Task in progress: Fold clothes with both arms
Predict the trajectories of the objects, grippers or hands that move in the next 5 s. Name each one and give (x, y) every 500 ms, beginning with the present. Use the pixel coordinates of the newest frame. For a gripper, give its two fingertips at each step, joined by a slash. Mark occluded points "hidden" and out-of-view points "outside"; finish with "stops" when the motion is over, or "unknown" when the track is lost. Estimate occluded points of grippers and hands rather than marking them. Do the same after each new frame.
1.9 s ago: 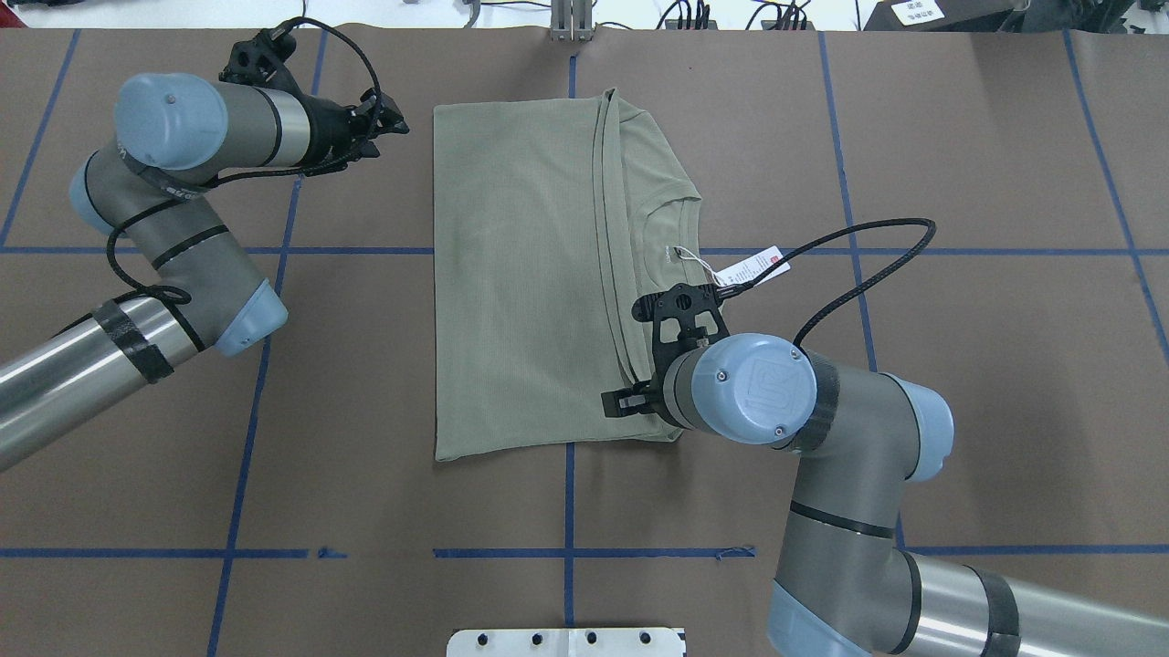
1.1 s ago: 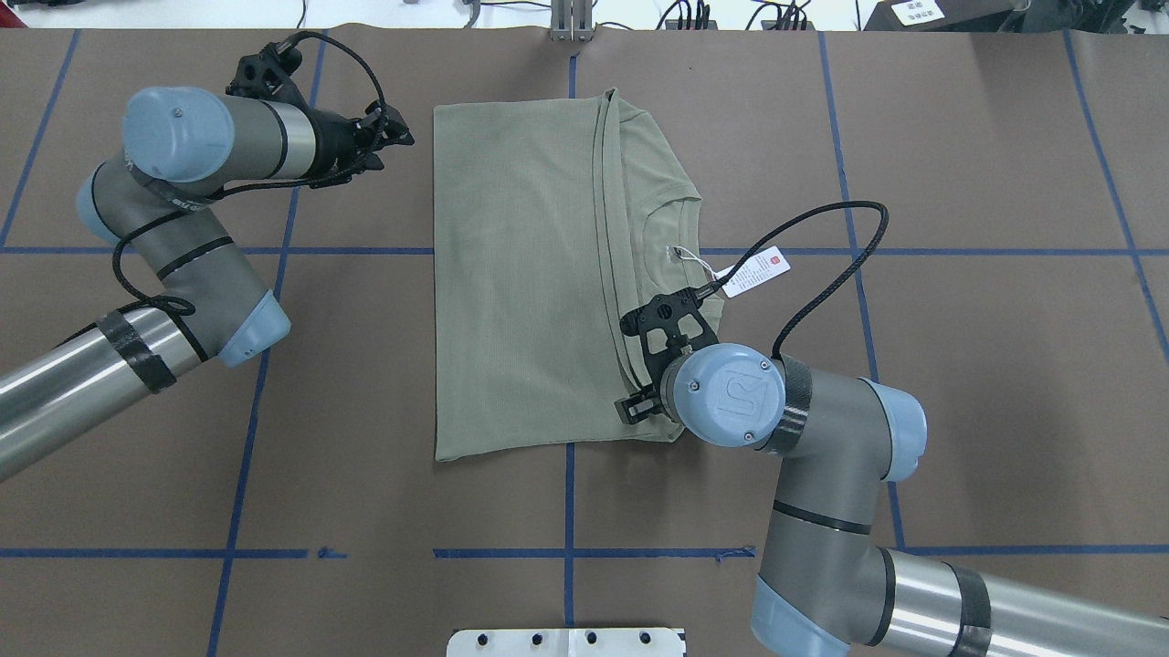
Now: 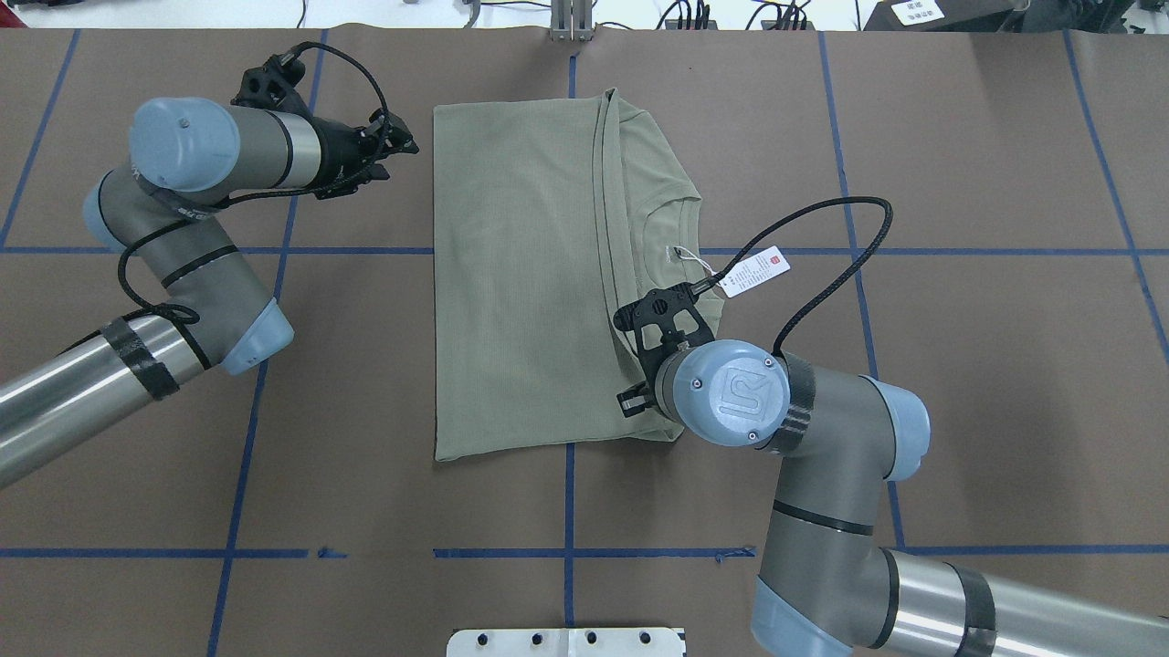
robot's left gripper: (387, 171)/(414, 147) (392, 170)/(418, 145) (393, 170)/(420, 144) (395, 168)/(422, 143) (397, 167)/(424, 141) (397, 166)/(424, 141) (397, 167)/(424, 142) (398, 167)/(425, 142) (397, 167)/(424, 142) (397, 168)/(424, 142) (417, 186)/(443, 158)
robot's right gripper: (659, 384)/(660, 384) (685, 392)/(686, 391) (687, 398)/(690, 397) (666, 402)/(707, 391) (667, 392)/(708, 405) (672, 399)/(710, 421) (673, 401)/(710, 424) (673, 400)/(709, 422) (676, 404)/(707, 423) (687, 416)/(691, 418) (685, 422)/(688, 424)

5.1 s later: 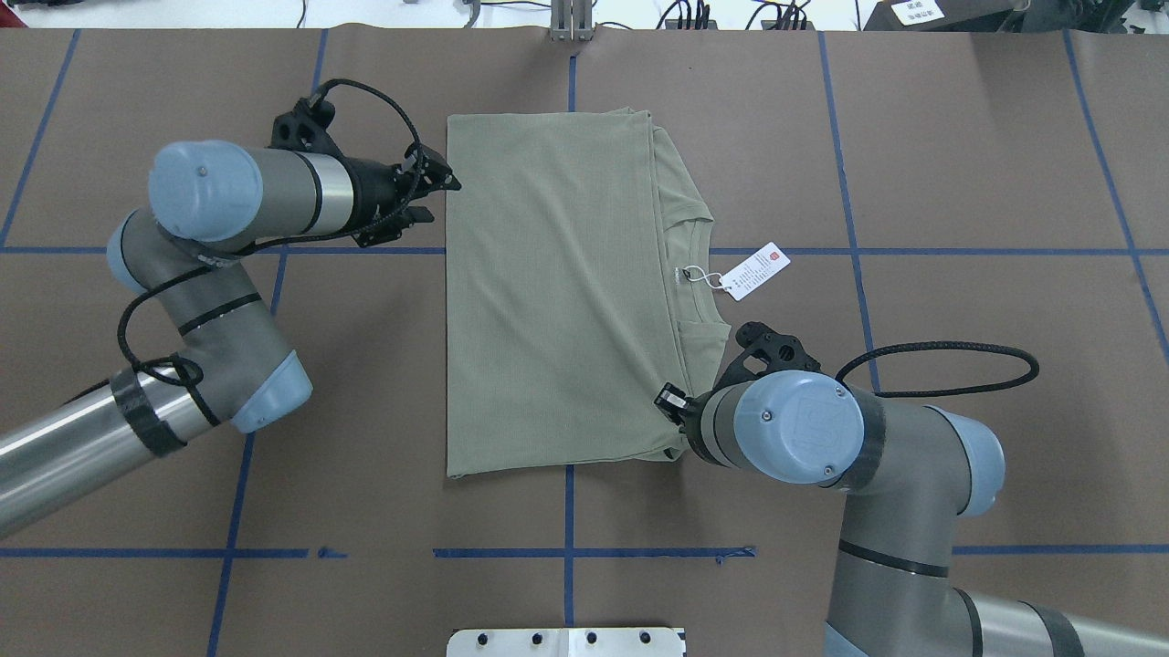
olive green T-shirt with tag: (575, 294) (579, 300) (579, 301) (579, 301) (579, 301) (576, 324) (566, 359) (558, 311) (557, 301) stops
robot's left gripper: (432, 218)/(457, 189) (445, 408)/(472, 377) (440, 477)/(469, 448) (453, 483)/(477, 459) (470, 471)/(472, 469) (464, 488)/(465, 486) (470, 512)/(472, 510) (452, 349)/(454, 347) (441, 233)/(443, 231) (447, 219)/(449, 217) (396, 184)/(416, 168)
robot's right gripper: (687, 427)/(691, 429) (691, 437)/(695, 440) (689, 438)/(692, 440) (688, 438)/(692, 441) (689, 438)/(692, 441) (679, 445)/(683, 448) (699, 427)/(702, 431) (671, 307)/(673, 311) (651, 234)/(653, 238) (634, 215)/(636, 218) (639, 165)/(655, 189)

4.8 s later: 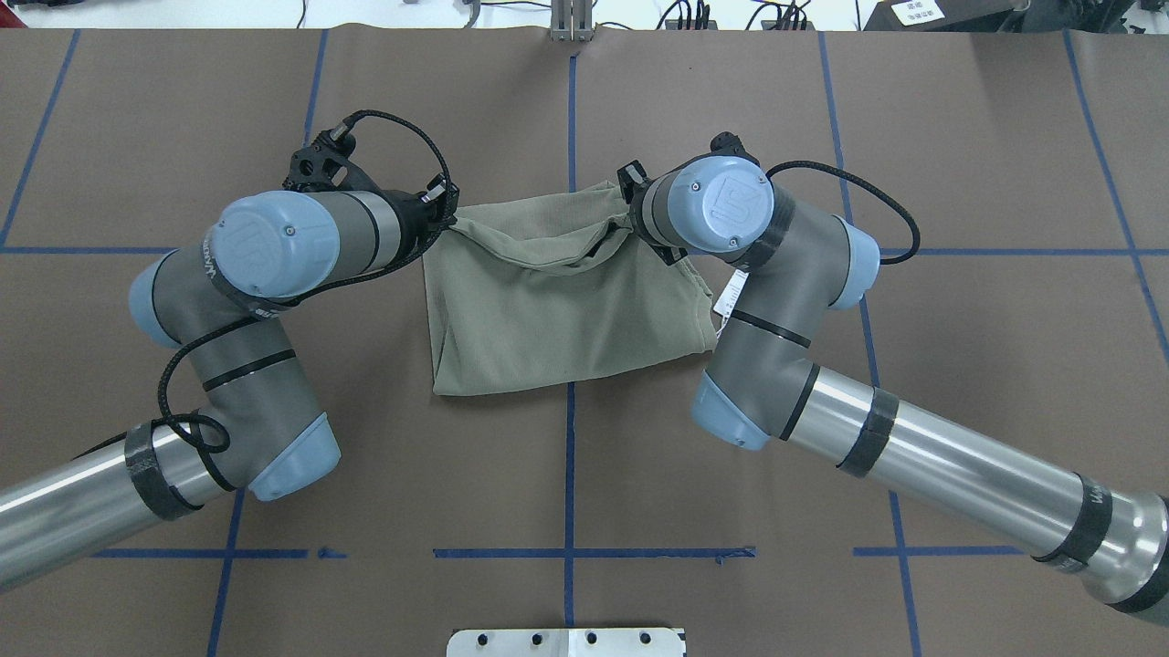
robot's left gripper: (424, 203)/(431, 197) (364, 158)/(400, 136) (345, 176)/(384, 163) (193, 160)/(235, 166) outside/(2, 129) outside outside outside outside stops
robot's right gripper: (634, 194)/(640, 204) (663, 107)/(701, 154) (754, 112)/(805, 148) (975, 124)/(1034, 135) (1164, 161)/outside outside outside outside outside outside outside

